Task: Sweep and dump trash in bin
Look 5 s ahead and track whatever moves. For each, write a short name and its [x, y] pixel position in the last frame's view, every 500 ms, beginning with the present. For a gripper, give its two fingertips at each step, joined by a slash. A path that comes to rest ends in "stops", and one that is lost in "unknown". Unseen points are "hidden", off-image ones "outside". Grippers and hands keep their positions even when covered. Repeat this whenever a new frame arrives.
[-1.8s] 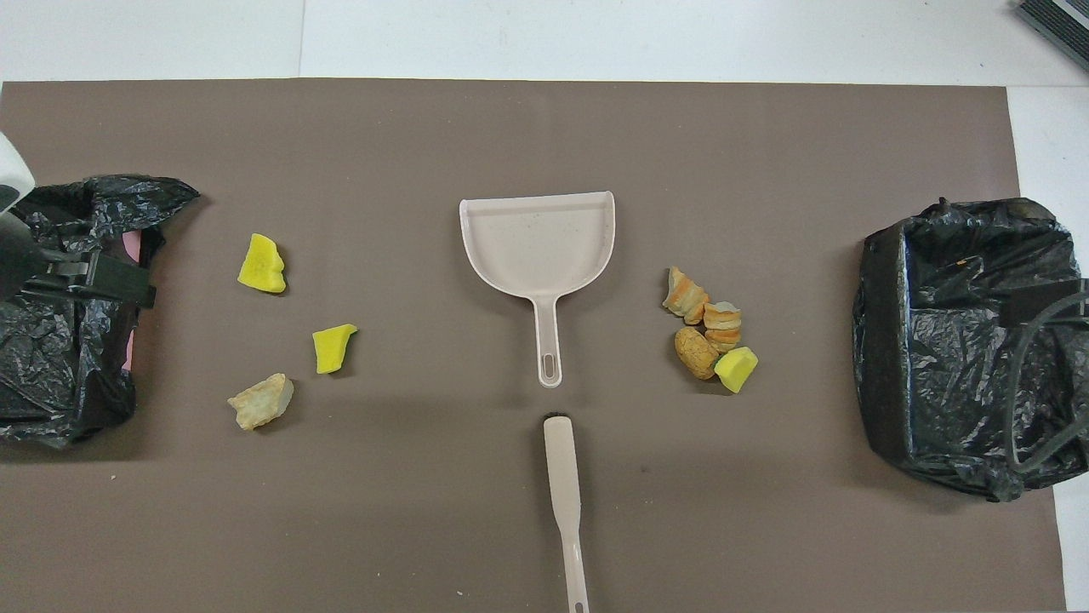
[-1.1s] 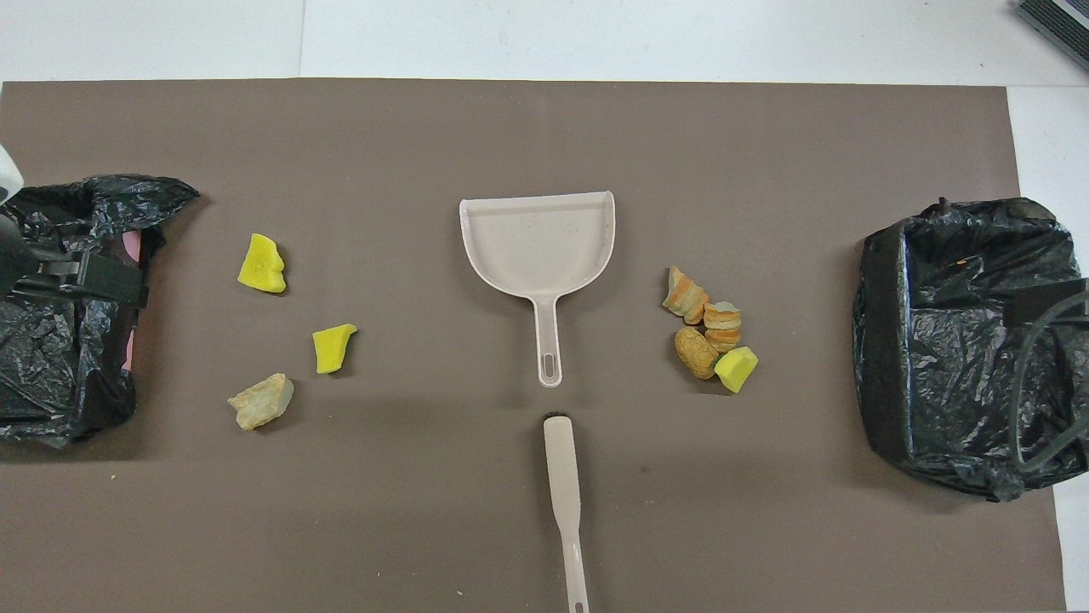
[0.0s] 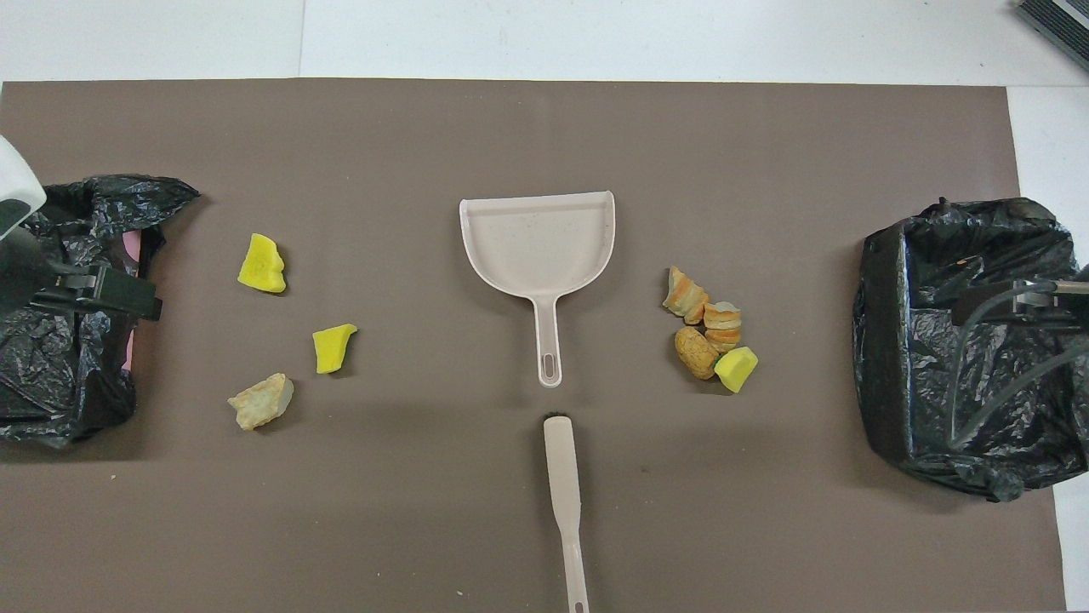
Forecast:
beige dustpan: [539, 264] [539, 264] [539, 264] [539, 264] [539, 264] [539, 264] [539, 264] [544, 264] [570, 254] [588, 267] [549, 321]
beige hand brush: [567, 514] [567, 514] [567, 514] [567, 514] [567, 514] [567, 514] [558, 514] [522, 491] [454, 440] [377, 386] [294, 377]
robot's left gripper: [156, 312]/[67, 308] [239, 345]/[162, 335] [385, 422]/[320, 398] [505, 485]/[440, 466] [598, 555]/[531, 546] [594, 561]/[565, 558] [574, 552]/[556, 551] [528, 522]/[509, 523] [469, 469]/[450, 472] [394, 410]/[375, 417] [283, 417]/[264, 427]
robot's right gripper: [1034, 322]/[944, 314] [939, 301]/[856, 300] [813, 286]/[740, 284] [712, 272]/[643, 273] [648, 281]/[581, 277] [586, 313]/[522, 314] [580, 321]/[523, 323] [567, 332]/[546, 333] [620, 299]/[600, 308] [680, 318]/[668, 336] [611, 365]/[603, 385]

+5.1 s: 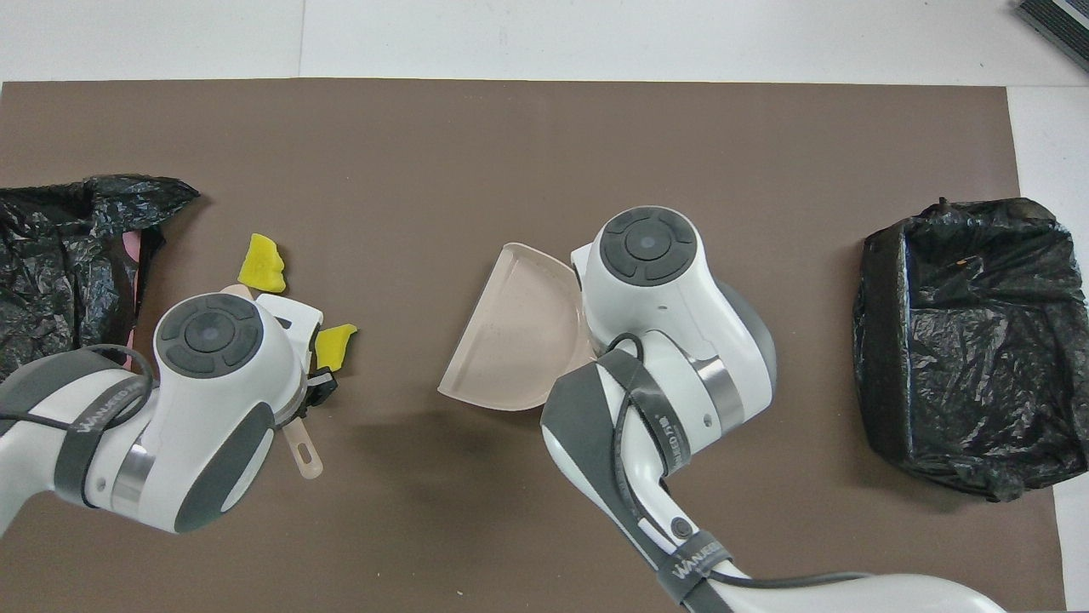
beige dustpan: [534, 334] [485, 370] [491, 368] [497, 366] [497, 366] [499, 367] [502, 370] [502, 370] [502, 371] [505, 372] [515, 366]
beige hand brush: [272, 380] [241, 437] [305, 407] [351, 380] [332, 366] [352, 381] [416, 408] [358, 362] [233, 323] [223, 322] [330, 345]
larger yellow sponge piece: [262, 266] [262, 266] [262, 266] [262, 266] [262, 266] [262, 266] [262, 266] [262, 266] [262, 266] [263, 266] [380, 294]
yellow sponge piece: [334, 347] [334, 347] [365, 330] [390, 317] [397, 313] [416, 323] [456, 337] hidden hidden hidden hidden
pale pastry piece: hidden [260, 402] [339, 374] [397, 352] [402, 349] [417, 359] [460, 375] [509, 386] [511, 385] [513, 386] hidden
robot's left gripper: [269, 431]/[249, 441] [269, 466]/[251, 478] [354, 437]/[338, 446] [374, 407]/[356, 411] [322, 395]/[304, 397] [358, 417]/[340, 415] [425, 448]/[407, 443] [361, 399]/[342, 397] [233, 359]/[213, 359] [231, 358]/[213, 358] [341, 379]/[324, 374]
robot's right gripper: [598, 371]/[590, 391] [567, 394]/[558, 414] [579, 395]/[571, 414] [582, 399]/[573, 418] [583, 399]/[573, 418] [585, 402]/[575, 421] [588, 403]/[578, 422] [588, 404]/[579, 423] [590, 407]/[580, 426] [596, 409]/[587, 428] [598, 412]/[584, 429]

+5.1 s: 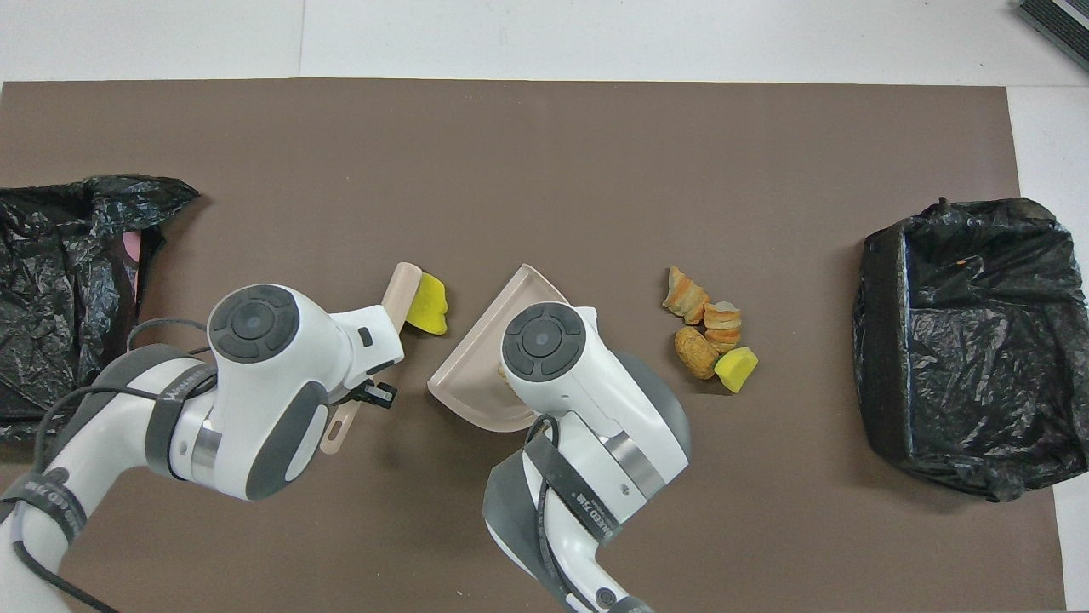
beige dustpan: [519, 363] [521, 364] [524, 364] [541, 363] [548, 364] [551, 364] [563, 354] [616, 300] [806, 265] [1027, 314] [1087, 337]
beige hand brush: [373, 354] [431, 385] [391, 385] [407, 418] [430, 471] [425, 492] [401, 538] [370, 511] [412, 496] [475, 506] [483, 504]
larger yellow sponge piece: [425, 305] [477, 340] [463, 350] [474, 365] [490, 380] [494, 389] [503, 377] [550, 322] [736, 305] [977, 369] [1057, 404]
yellow sponge piece: hidden hidden hidden hidden hidden hidden hidden [665, 278] [845, 251] [1064, 284] [1087, 284]
pale pastry piece: hidden hidden hidden [541, 379] [551, 381] [554, 379] [566, 368] [619, 314] [804, 285] [1036, 332] [1083, 346]
robot's left gripper: [367, 390]/[350, 384] [430, 436]/[417, 425] [367, 429]/[352, 416] [396, 467]/[380, 455] [413, 520]/[397, 509] [406, 545]/[390, 534] [383, 598]/[367, 585] [360, 557]/[342, 549] [420, 531]/[401, 531] [492, 543]/[473, 546] [512, 530]/[469, 538]
robot's right gripper: [597, 414]/[583, 430] [598, 416]/[584, 433] [603, 419]/[588, 435] [616, 418]/[601, 434] [625, 421]/[609, 436] [626, 421]/[611, 436] [635, 414]/[620, 430] [696, 362]/[680, 378] [901, 330]/[887, 350] outside outside

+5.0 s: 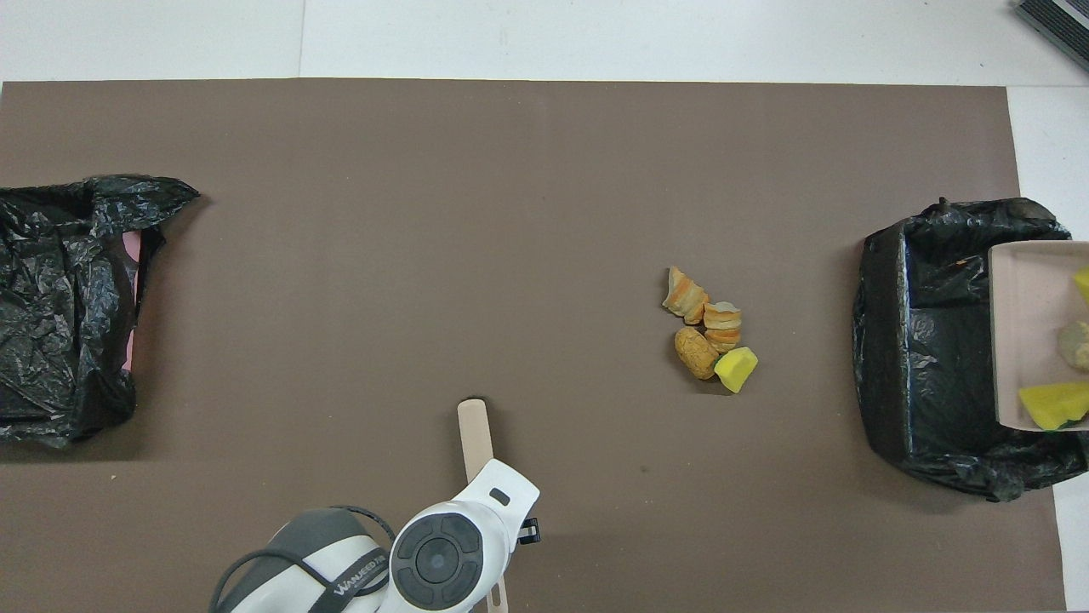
beige dustpan: [1087, 337] [1083, 333] [1085, 334] [1086, 333] [1076, 322] [1065, 303] [1062, 287] [1061, 279] [1004, 265] [877, 253] [717, 246]
larger yellow sponge piece: [1057, 404] [1064, 406] [1079, 414] [1083, 411] [1073, 394] [1064, 380] hidden [989, 380] [989, 380] [989, 380] hidden
yellow sponge piece: [1087, 284] [1073, 284] [1074, 298] [1019, 336] [980, 356] [981, 346] [980, 344] [978, 341] [978, 341] [978, 341] hidden
pale pastry piece: [1084, 346] [1064, 356] [1066, 363] [980, 384] [944, 395] [944, 397] [944, 397] [944, 397] [944, 397] [944, 397] hidden
robot's left gripper: [511, 532]/[470, 540] [485, 431]/[421, 448] [407, 342]/[341, 349] [267, 308]/[197, 307] [185, 298]/[100, 291] [171, 296]/[84, 289] [163, 293]/[75, 287] stops
robot's right gripper: outside outside outside outside outside outside outside outside outside [1000, 311]/[980, 335] [768, 351]/[743, 362]

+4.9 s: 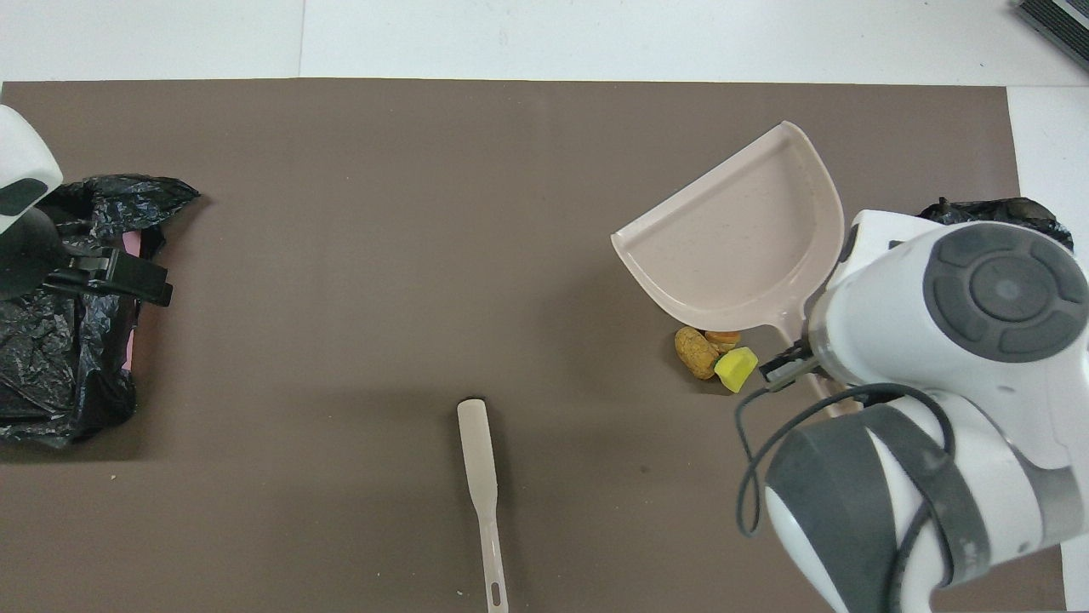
beige dustpan: [744, 250] [608, 231] [501, 216] [488, 213] [490, 233] [490, 237] [490, 237] [490, 237] [490, 237] [489, 236] [473, 218]
beige hand brush: [483, 504] [483, 504] [483, 504] [483, 504] [483, 504] [483, 504] [483, 504] [483, 504] [483, 504] [488, 496] [528, 466]
robot's left gripper: [162, 293]/[73, 287] [165, 294]/[77, 287] [167, 295]/[78, 287] [171, 292]/[81, 284] [195, 279]/[108, 268] [248, 247]/[169, 237] [405, 242]/[336, 237] [483, 261]/[418, 259] [523, 300]/[467, 297] [501, 306]/[473, 305] [479, 284]/[457, 284]
robot's right gripper: [810, 345]/[785, 358] [635, 327]/[610, 331] [517, 302]/[494, 302] [501, 295]/[480, 294] [506, 306]/[483, 306] [535, 314]/[466, 316] [532, 477]/[457, 491] [525, 550]/[458, 567] [528, 558]/[467, 574] [512, 556]/[493, 562] [536, 520]/[518, 526]

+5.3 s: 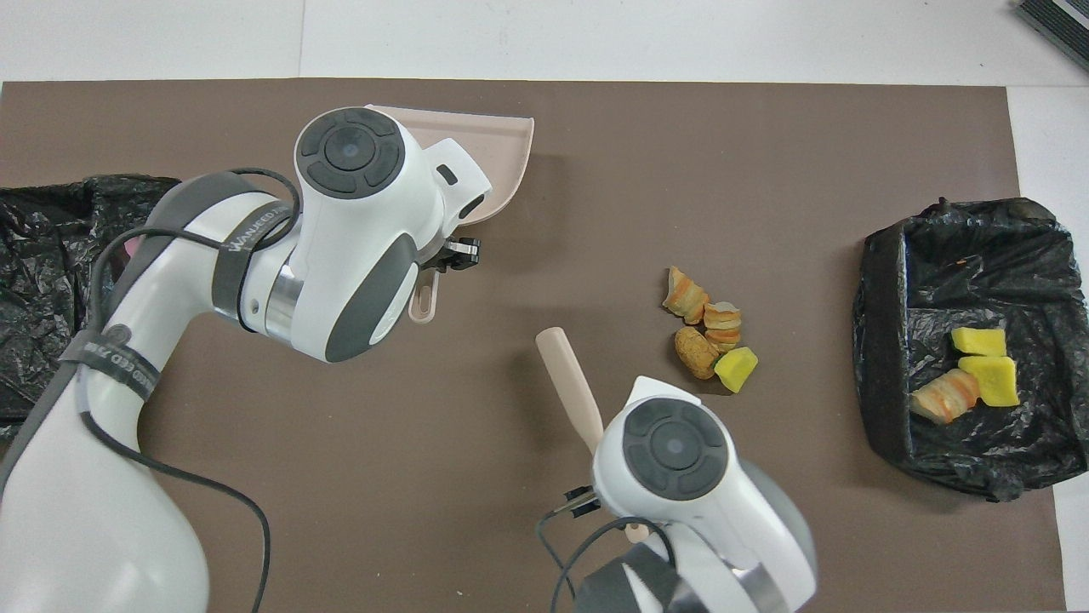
beige dustpan: [446, 184] [405, 207] [428, 264] [479, 332] [504, 352] [518, 357] [533, 362] [529, 349] [525, 337] stops
beige hand brush: [590, 431] [716, 359] [777, 355] [769, 374] [727, 382] [678, 385] [629, 388] [648, 370] [652, 351] stops
striped croissant piece: [684, 295] [684, 295] [684, 295] [681, 295] [655, 295] [619, 296] [584, 296] [573, 295] [571, 284] [553, 285] [538, 288]
striped croissant piece: [721, 325] [721, 325] [721, 325] [718, 328] [677, 334] [623, 342] [569, 349] [546, 335] [540, 322] [534, 322] [529, 324]
golden brown nugget: [694, 352] [694, 352] [694, 352] [693, 354] [658, 365] [612, 380] [566, 395] [543, 384] [536, 372] stops
yellow sponge piece: [735, 368] [735, 368] [735, 368] [730, 372] [691, 383] [641, 396] [590, 409] [569, 395] [562, 382] stops
robot's left gripper: [442, 262]/[419, 260] [348, 288]/[326, 276] [338, 316]/[327, 297] [390, 365]/[384, 343] [427, 388]/[423, 366] [459, 405]/[456, 384] [463, 398]/[459, 377] [451, 386]/[447, 365] [442, 367]/[437, 346] [439, 364]/[435, 344] [415, 349]/[412, 328]
robot's right gripper: [623, 486]/[605, 493] [739, 417]/[720, 420] [798, 406]/[779, 409] [802, 428]/[784, 431] [727, 440]/[710, 443] [644, 456]/[628, 458] [629, 461]/[611, 464] [675, 442]/[657, 448] [705, 383]/[689, 391] [646, 409]/[630, 415] [701, 448]/[681, 451]

